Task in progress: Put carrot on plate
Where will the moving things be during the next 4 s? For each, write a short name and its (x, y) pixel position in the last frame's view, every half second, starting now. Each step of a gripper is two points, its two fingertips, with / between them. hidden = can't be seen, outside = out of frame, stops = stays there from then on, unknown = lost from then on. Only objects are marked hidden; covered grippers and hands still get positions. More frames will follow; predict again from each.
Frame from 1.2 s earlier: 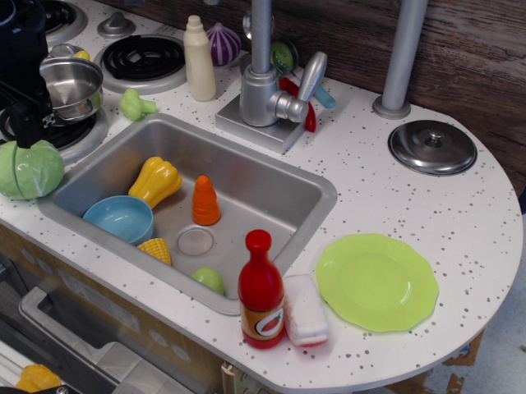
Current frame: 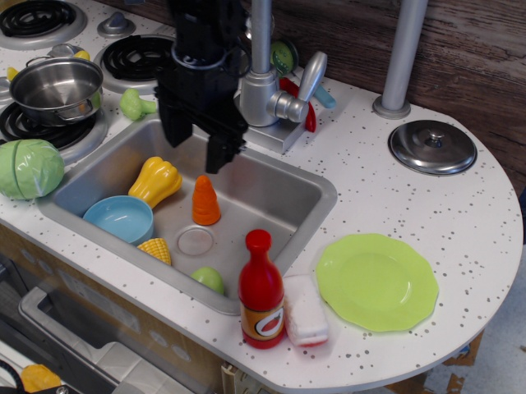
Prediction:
orange toy carrot: (205, 202) (205, 202) (205, 202) (206, 203) (211, 200) (248, 178) (316, 174) (353, 216) (370, 252)
black robot gripper: (175, 144)/(213, 171) (189, 157)/(225, 183) (196, 173)/(230, 197) (194, 190)/(223, 211) (200, 190)/(223, 206) (237, 169)/(265, 186) (304, 165)/(337, 183) (338, 206)/(375, 224) (353, 241)/(393, 259)

